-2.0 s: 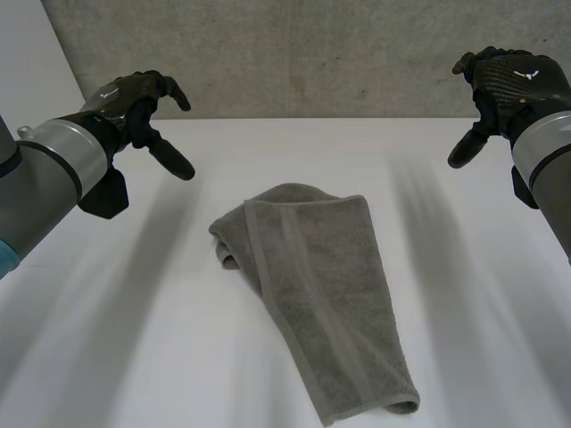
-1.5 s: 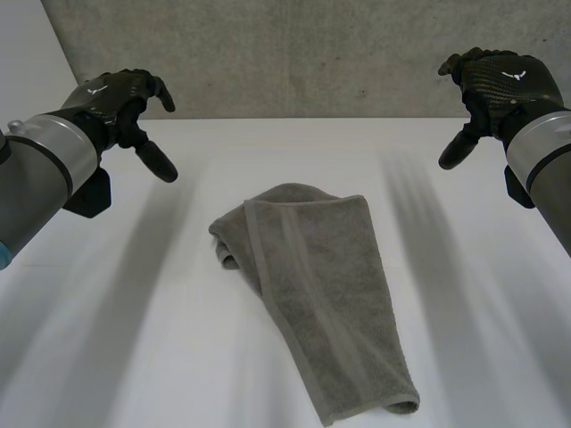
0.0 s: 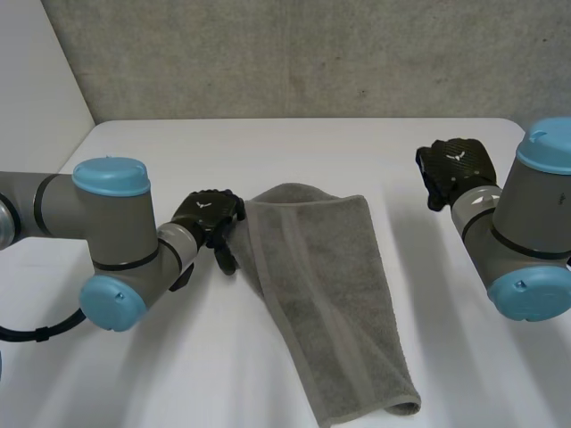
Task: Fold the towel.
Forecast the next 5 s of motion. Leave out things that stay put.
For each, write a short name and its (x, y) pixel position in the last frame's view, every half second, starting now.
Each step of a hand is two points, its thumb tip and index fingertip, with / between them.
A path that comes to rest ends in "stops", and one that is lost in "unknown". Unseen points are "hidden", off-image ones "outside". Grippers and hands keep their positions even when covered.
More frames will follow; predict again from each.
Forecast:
gray towel: (320, 286) (320, 286) (317, 267) (343, 252) (349, 249) (350, 248) (347, 243) (346, 243) (345, 243) (344, 243) (308, 218)
left hand: (230, 271)/(242, 218) (230, 274)/(242, 219) (230, 275)/(242, 220) (229, 273)/(241, 219) (222, 284)/(237, 244) (232, 285)/(250, 246) (236, 249)/(251, 223) (239, 234)/(251, 208) (231, 251)/(245, 224) (230, 236)/(240, 211) (213, 192)/(218, 173)
right hand: (435, 207)/(420, 165) (347, 324)/(287, 276) (353, 251)/(332, 221) (442, 227)/(438, 167) (434, 283)/(399, 226) (418, 325)/(370, 267) (421, 285)/(393, 251) (423, 284)/(396, 249) (427, 285)/(401, 248) (428, 285)/(401, 249) (423, 240)/(403, 210)

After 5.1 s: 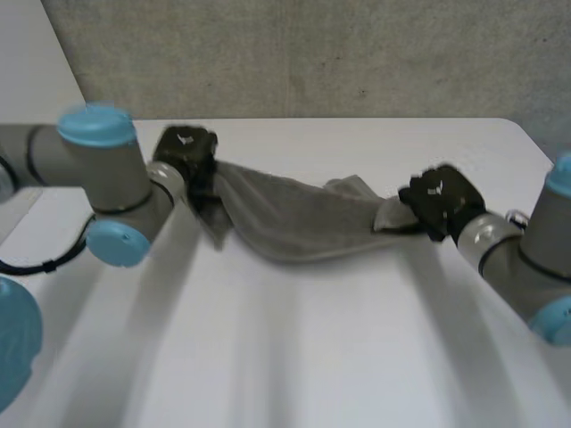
gray towel: (299, 211) (268, 132) (262, 145) (267, 184) (265, 218) (263, 231) (263, 230) (262, 229) (257, 222) (255, 187) (309, 177)
left hand: (209, 182)/(212, 164) (168, 105)/(170, 88) (155, 137)/(158, 123) (144, 171)/(150, 159) (133, 203)/(144, 171) (149, 246)/(167, 212) (172, 269)/(191, 248) (178, 251)/(187, 236) (143, 205)/(149, 190) (107, 167)/(111, 150) (108, 94)/(110, 77)
right hand: (422, 228)/(403, 200) (403, 137)/(391, 114) (417, 153)/(410, 137) (448, 160)/(439, 144) (448, 190)/(439, 159) (439, 222)/(428, 179) (437, 239)/(422, 191) (434, 249)/(412, 193) (405, 252)/(368, 217) (439, 125)/(419, 100) (447, 81)/(422, 50)

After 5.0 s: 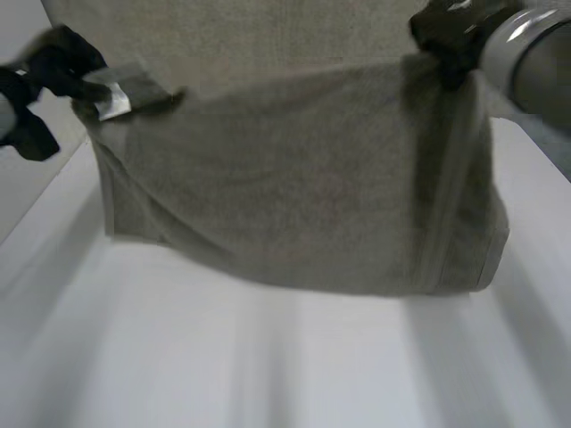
gray towel: (309, 177) (259, 27) (257, 98) (255, 170) (254, 214) (255, 215) (264, 220) (264, 220) (269, 212) (291, 178) (297, 136)
left hand: (108, 94)/(110, 77) outside outside outside (157, 253)/(171, 204) (148, 239)/(154, 220) (160, 252)/(170, 230) (164, 255)/(173, 235) (148, 231)/(156, 215) (92, 137)/(102, 125) (71, 45)/(83, 27)
right hand: (447, 81)/(422, 50) outside outside outside (402, 269)/(378, 242) (402, 271)/(379, 244) (440, 288)/(402, 235) (444, 301)/(418, 260) (451, 261)/(438, 239) (508, 146)/(496, 124) outside

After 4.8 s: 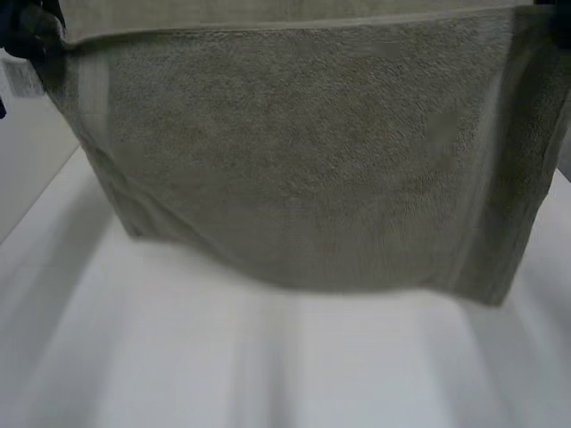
gray towel: (312, 146) (281, 122) (284, 124) (297, 184) (309, 233) (309, 227) (309, 230) (310, 231) (308, 231) (310, 230) (319, 226)
left hand: (46, 51)/(60, 37) (99, 46)/(108, 26) (109, 90)/(114, 80) (92, 161)/(96, 148) (115, 191)/(120, 178) (146, 177)/(151, 165) (150, 166)/(151, 117) (135, 193)/(142, 127) (145, 214)/(151, 148) (155, 226)/(158, 162) (151, 229)/(154, 164)
right hand: (562, 38)/(546, 8) outside (468, 118)/(448, 89) (529, 167)/(503, 137) (505, 207)/(478, 176) (452, 194)/(437, 171) (472, 141)/(460, 85) (478, 243)/(447, 171) (475, 267)/(449, 217) (433, 246)/(414, 215) (336, 202)/(313, 172)

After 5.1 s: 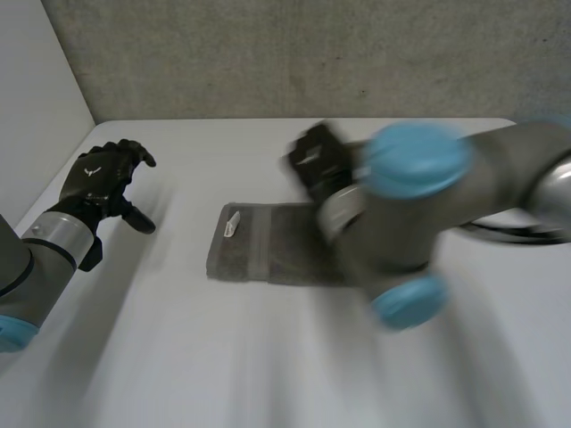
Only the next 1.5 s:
gray towel: (320, 226) (306, 235) (301, 238) (301, 238)
left hand: (151, 229)/(153, 165) (173, 246)/(178, 182) (183, 253)/(189, 189) (184, 255)/(191, 191)
right hand: (317, 193)/(293, 163) (372, 253)/(346, 209) (392, 278)/(370, 234) (389, 279)/(375, 245)

